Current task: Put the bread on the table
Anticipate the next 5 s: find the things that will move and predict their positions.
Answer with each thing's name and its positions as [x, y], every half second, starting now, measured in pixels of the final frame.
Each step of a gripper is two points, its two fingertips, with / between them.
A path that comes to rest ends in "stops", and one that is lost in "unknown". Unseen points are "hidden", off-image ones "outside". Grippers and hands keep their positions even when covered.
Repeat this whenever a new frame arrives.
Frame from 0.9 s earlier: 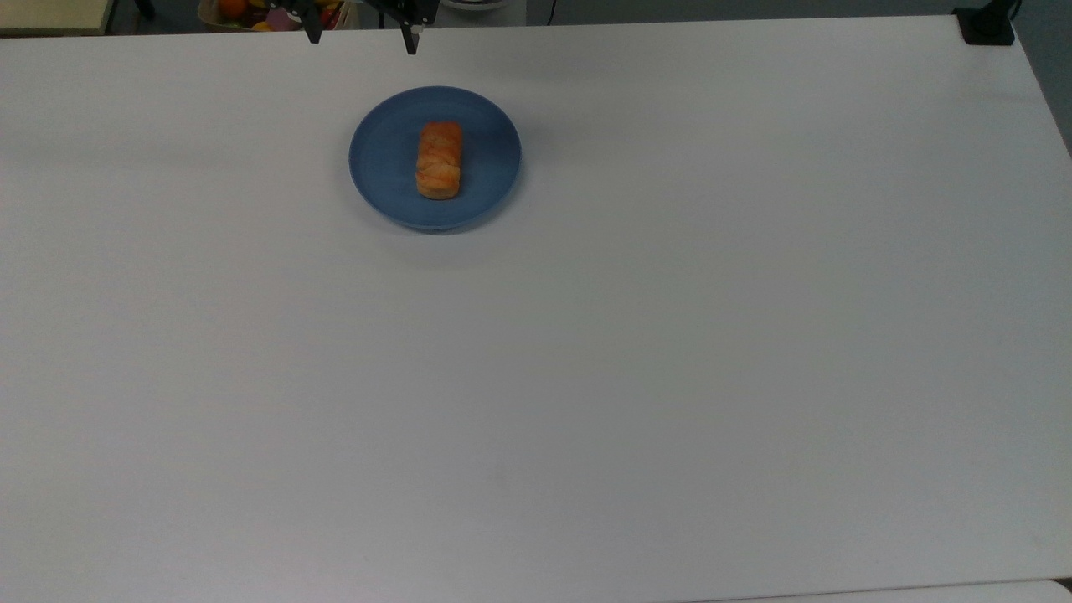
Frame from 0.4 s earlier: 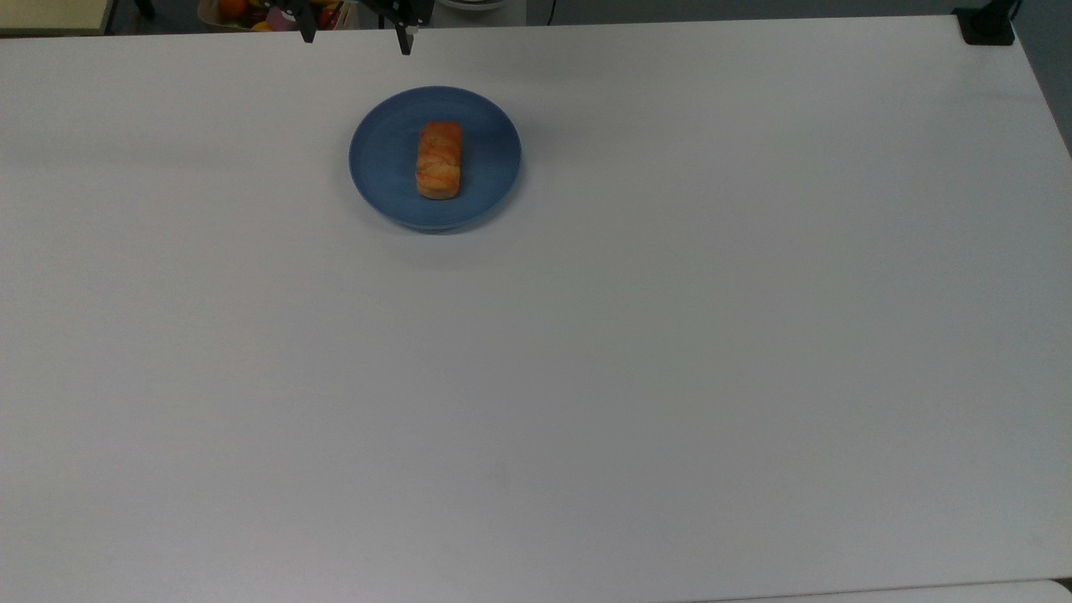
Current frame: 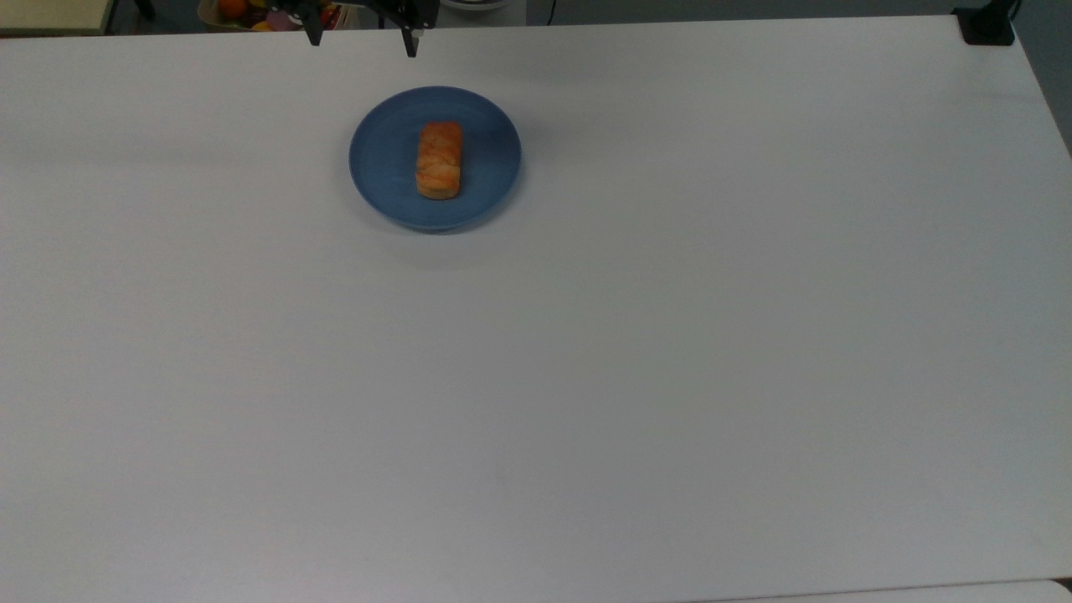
golden-brown bread: [439, 161] [439, 161] [439, 161] [439, 161] [437, 159] [436, 135] [523, 134] [673, 185] [745, 261] [755, 297] [757, 299]
gripper: [322, 39]/[409, 50] [380, 92]/[457, 98] [399, 126]/[462, 131] [411, 149]/[461, 152] [435, 152]/[443, 152] [427, 128]/[434, 129] [512, 121]/[519, 120] [681, 179]/[689, 178] [748, 262]/[755, 261] [749, 297]/[762, 296] [734, 296]/[787, 291]

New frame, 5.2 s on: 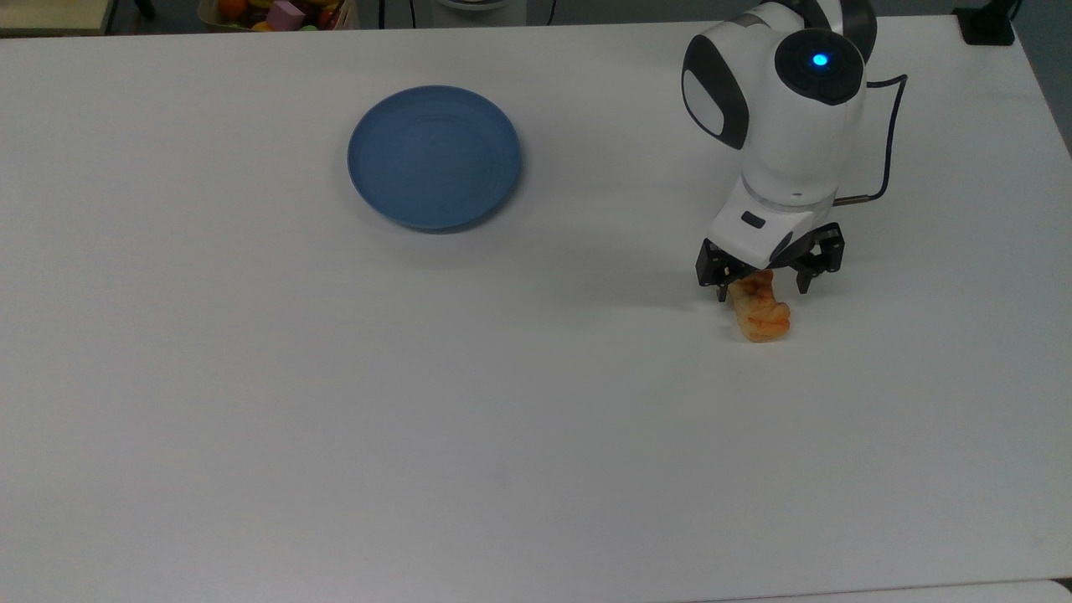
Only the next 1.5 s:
gripper: [726, 295]/[797, 288] [699, 267]/[781, 262] [519, 136]/[603, 151] [374, 66]/[453, 91]

